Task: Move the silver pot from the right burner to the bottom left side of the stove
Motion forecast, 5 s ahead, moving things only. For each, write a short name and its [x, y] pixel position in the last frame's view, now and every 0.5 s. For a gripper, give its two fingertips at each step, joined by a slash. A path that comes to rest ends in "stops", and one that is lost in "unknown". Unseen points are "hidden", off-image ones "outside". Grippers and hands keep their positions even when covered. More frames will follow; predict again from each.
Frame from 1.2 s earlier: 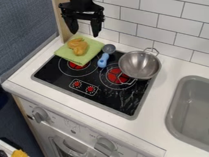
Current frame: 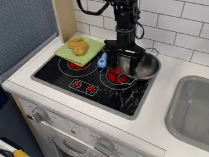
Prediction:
silver pot: [139, 66] [141, 65] [139, 52] [84, 46] [54, 56] [47, 63] [49, 66] stops
black gripper: [112, 67]/[132, 72] [118, 64]/[129, 67] [118, 50]/[123, 52] [61, 43]/[66, 46] [32, 55]/[38, 57] [26, 64]/[32, 66] [28, 68]/[37, 70] [30, 65]/[44, 68] [35, 58]/[50, 62] [39, 52]/[57, 57] [40, 50]/[58, 56]

